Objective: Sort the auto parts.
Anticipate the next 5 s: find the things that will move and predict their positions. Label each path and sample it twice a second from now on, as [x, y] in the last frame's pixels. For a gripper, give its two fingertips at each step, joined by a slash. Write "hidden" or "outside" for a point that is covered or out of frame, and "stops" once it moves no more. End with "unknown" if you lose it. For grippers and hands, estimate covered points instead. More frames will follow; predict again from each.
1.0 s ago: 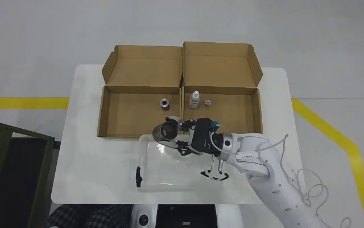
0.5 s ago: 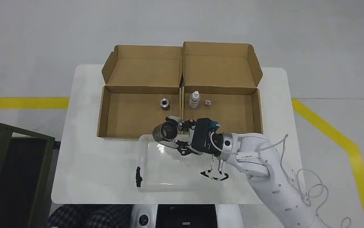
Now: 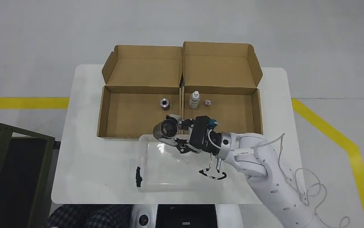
dark metal cylindrical sleeve: [165, 129] [162, 121] [162, 117] [162, 114] [163, 115] [163, 116] stops
robot's right gripper: [159, 139]/[166, 119] [155, 130]/[162, 113] [155, 121]/[163, 106] [155, 120]/[162, 107] [157, 121]/[163, 108] [158, 121]/[164, 108] [157, 124]/[164, 108] [152, 122]/[163, 100] [161, 127]/[179, 93] [186, 135]/[212, 99] [219, 144]/[250, 116]

